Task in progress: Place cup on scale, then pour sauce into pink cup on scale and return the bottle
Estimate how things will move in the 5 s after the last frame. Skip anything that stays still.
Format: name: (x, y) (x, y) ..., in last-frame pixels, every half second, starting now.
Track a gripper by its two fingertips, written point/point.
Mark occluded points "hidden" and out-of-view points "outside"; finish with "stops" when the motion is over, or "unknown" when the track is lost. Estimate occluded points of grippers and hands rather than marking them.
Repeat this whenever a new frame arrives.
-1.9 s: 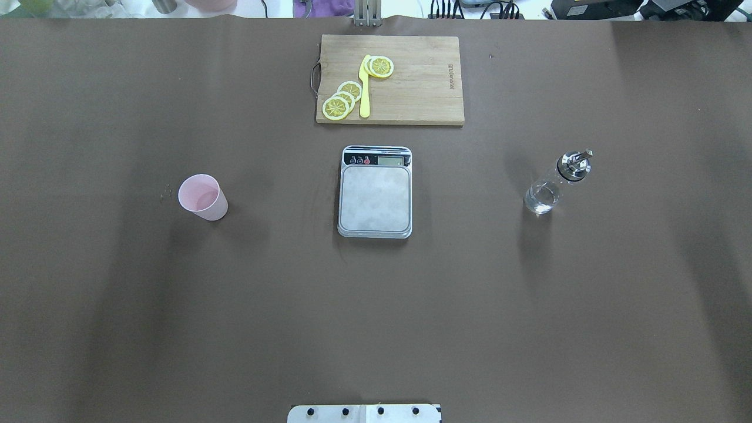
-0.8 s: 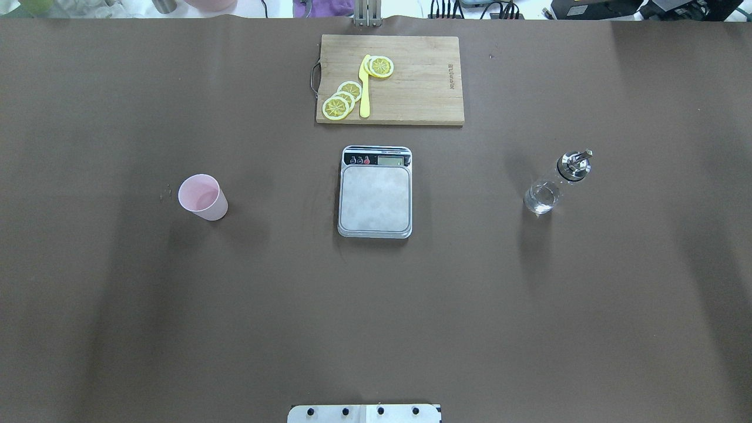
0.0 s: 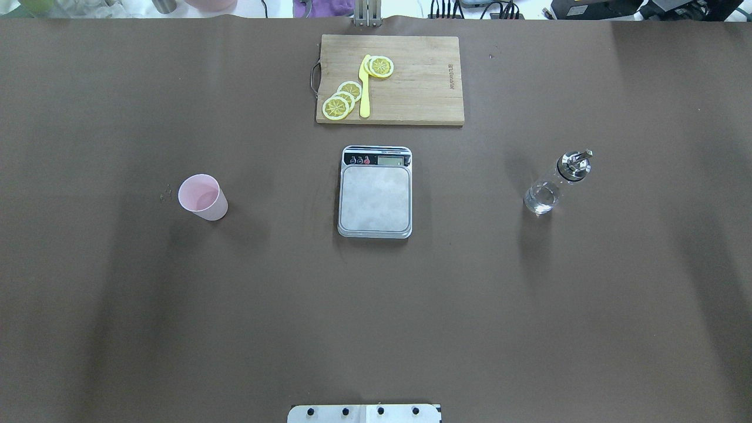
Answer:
pink cup: (203, 196) (203, 196) (203, 196) (203, 196) (203, 196) (203, 196) (203, 196) (208, 194) (229, 181) (266, 170) (340, 160)
robot's left gripper: outside outside outside (11, 140)/(54, 137) (108, 146)/(151, 143) (144, 171)/(178, 170) (169, 188)/(193, 188) (180, 191)/(189, 191) (190, 190)/(190, 190) (237, 165)/(238, 165) (314, 156)/(315, 155)

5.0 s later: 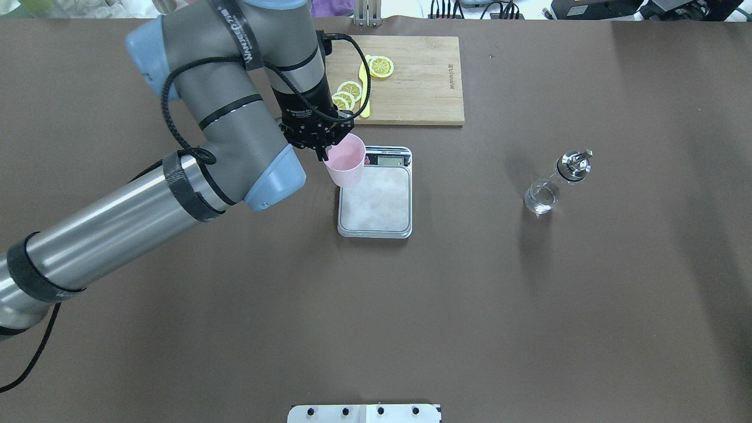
pink cup: (345, 160) (364, 174) stops
robot's left gripper: (317, 156)/(318, 156) (343, 170)/(344, 169) (349, 176)/(350, 176) (349, 174)/(352, 173) (299, 166)/(344, 161) (142, 153)/(192, 159) outside/(43, 137) outside outside outside outside
robot's right gripper: outside outside outside outside outside outside (689, 214)/(707, 184) (635, 209)/(650, 174) (598, 204)/(613, 174) (579, 198)/(591, 173) (567, 196)/(579, 172)

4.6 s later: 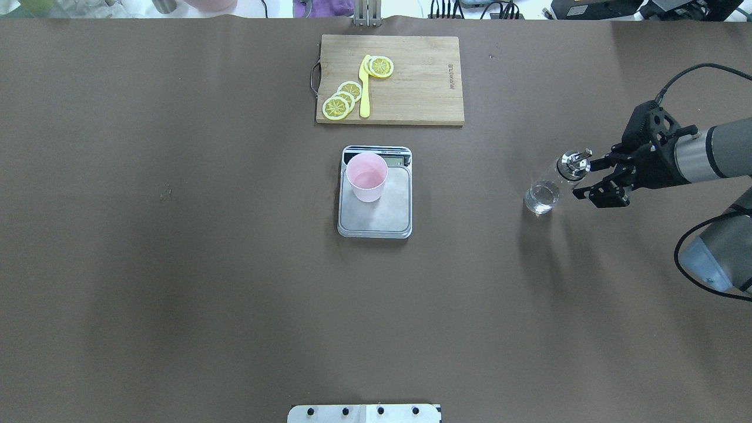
robot's right gripper: (574, 195)/(586, 170) (564, 198)/(576, 174) (556, 197)/(570, 170) (546, 198)/(562, 167) (539, 207)/(555, 175) (541, 200)/(558, 169) (533, 201)/(549, 171) (527, 207)/(543, 177) (525, 202)/(539, 177) (525, 200)/(537, 179) (518, 193)/(530, 173)

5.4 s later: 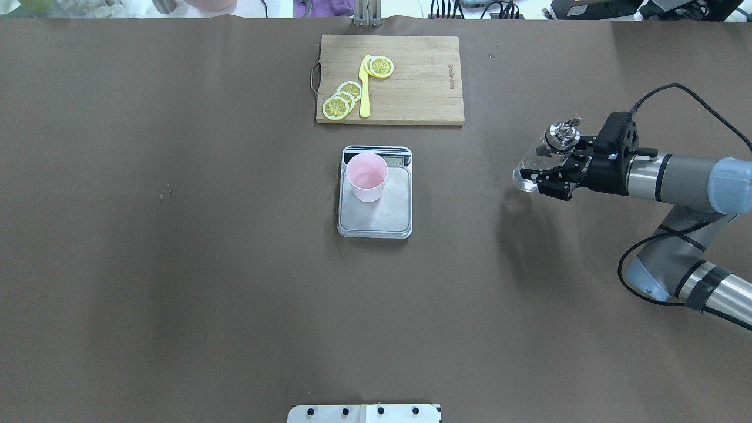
clear glass bottle with metal spout: (545, 156) (533, 144) (502, 148) (470, 164) (447, 181) (446, 188) (436, 186) (423, 181) (421, 175) (421, 167) (424, 161)
robot's right gripper: (519, 174)/(533, 153) (507, 162)/(522, 140) (485, 170)/(500, 146) (456, 184)/(471, 157) (441, 203)/(454, 173) (444, 205)/(456, 175) (436, 204)/(446, 175) (431, 201)/(441, 171) (439, 197)/(448, 166) (450, 188)/(458, 157) (455, 181)/(462, 149)

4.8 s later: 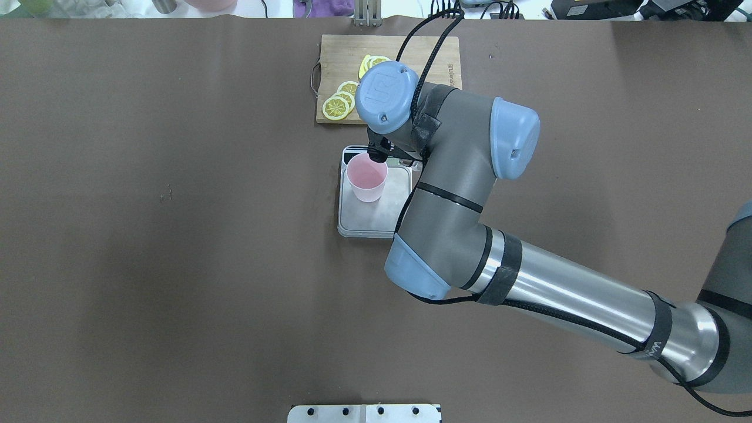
clear glass bottle with metal spout: (422, 163) (427, 158) (433, 152) (437, 145) (434, 142) (435, 139) (437, 137) (438, 136) (440, 139) (444, 147) (461, 158)
robot's right gripper: (456, 186)/(463, 154) (456, 178)/(463, 145) (455, 169)/(460, 135) (465, 159)/(467, 125) (463, 158)/(463, 124) (464, 155)/(462, 120) (466, 150)/(462, 116) (468, 148)/(463, 114) (469, 152)/(465, 117) (457, 168)/(455, 134) (465, 170)/(468, 138)

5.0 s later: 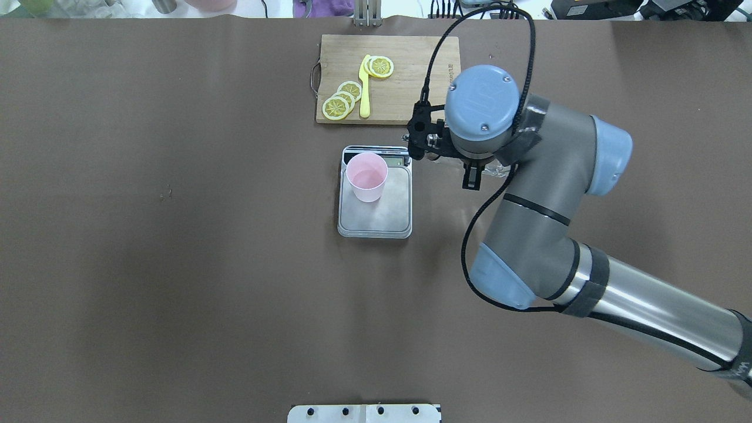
clear glass bottle with metal spout: (462, 159) (498, 176) (553, 188) (628, 195) (693, 200) (721, 198) (718, 191) (673, 189) (648, 192) (642, 197) (642, 200)
robot's right gripper: (467, 171)/(471, 138) (499, 198)/(508, 167) (537, 213)/(547, 183) (609, 220)/(618, 191) (674, 222)/(681, 193) (703, 220)/(708, 191) (691, 216)/(694, 190) (662, 209)/(667, 184) (621, 214)/(624, 189) (619, 219)/(621, 193) (619, 222)/(621, 197)

